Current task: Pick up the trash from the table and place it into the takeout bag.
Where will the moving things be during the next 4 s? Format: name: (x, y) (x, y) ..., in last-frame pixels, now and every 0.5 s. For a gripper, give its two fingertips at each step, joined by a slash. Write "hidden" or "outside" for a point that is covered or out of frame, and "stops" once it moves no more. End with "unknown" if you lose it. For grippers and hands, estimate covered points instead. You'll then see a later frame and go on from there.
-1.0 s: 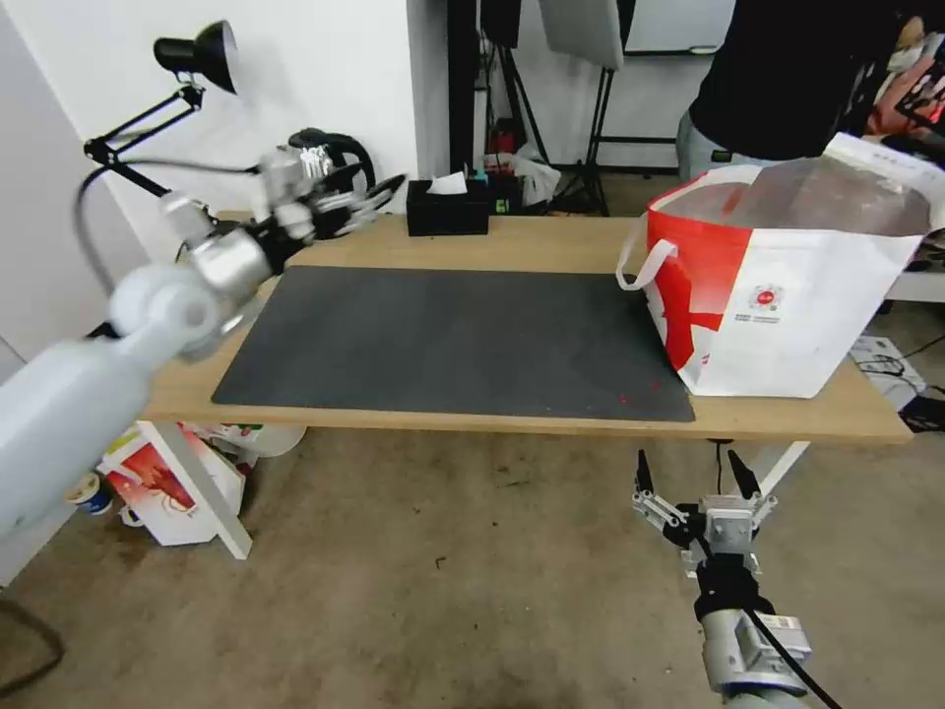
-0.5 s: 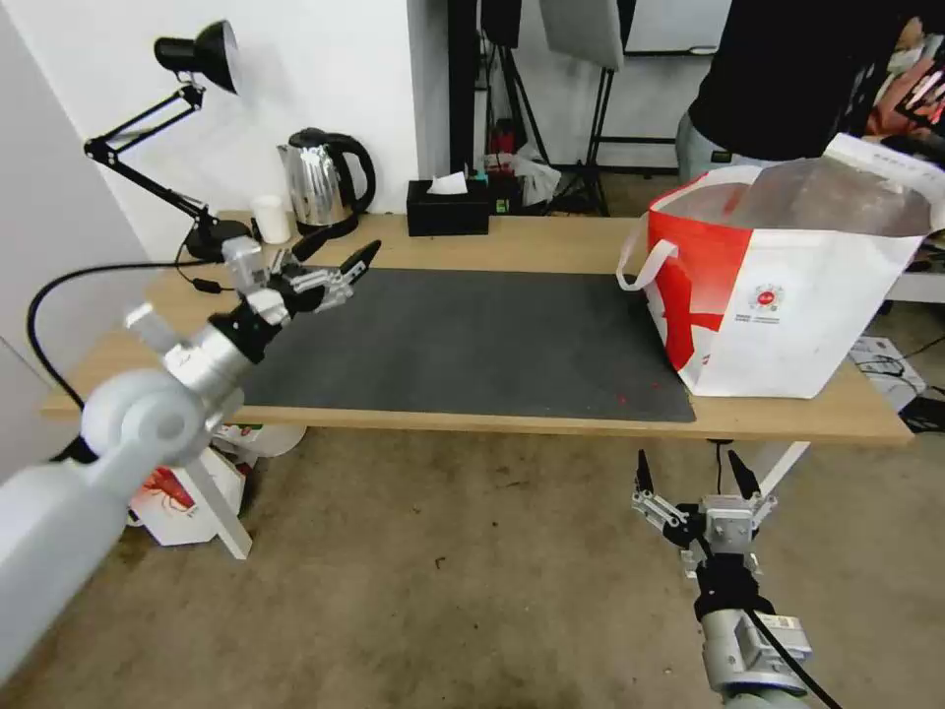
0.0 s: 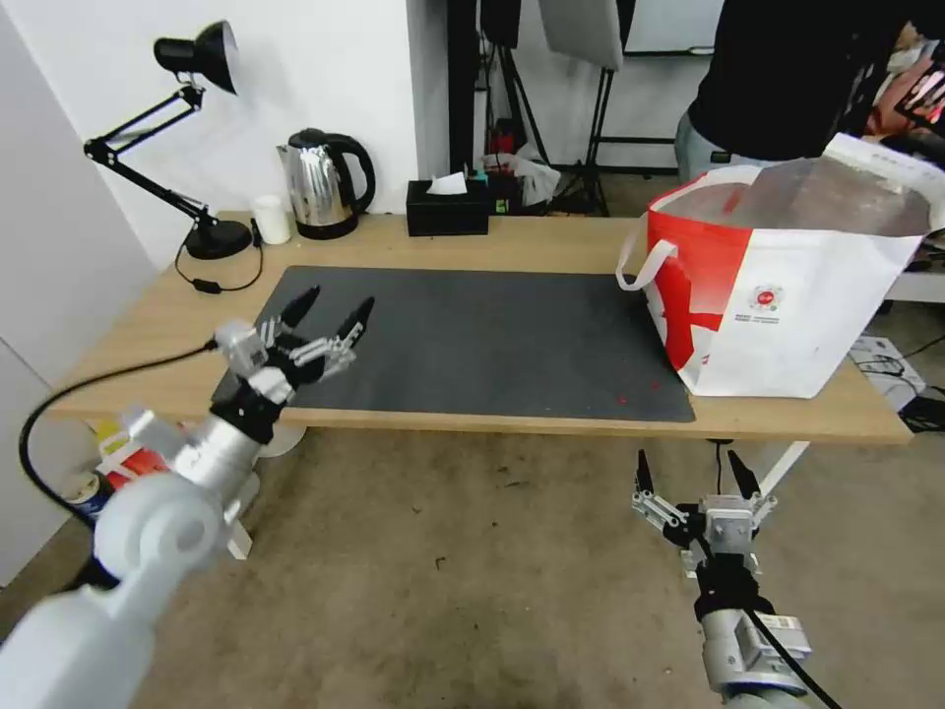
left gripper: (319, 287)/(374, 297) (267, 315)/(345, 319) (249, 370)/(333, 368) (247, 407)/(332, 401) (258, 431)/(341, 425) (266, 453)/(347, 448) stops

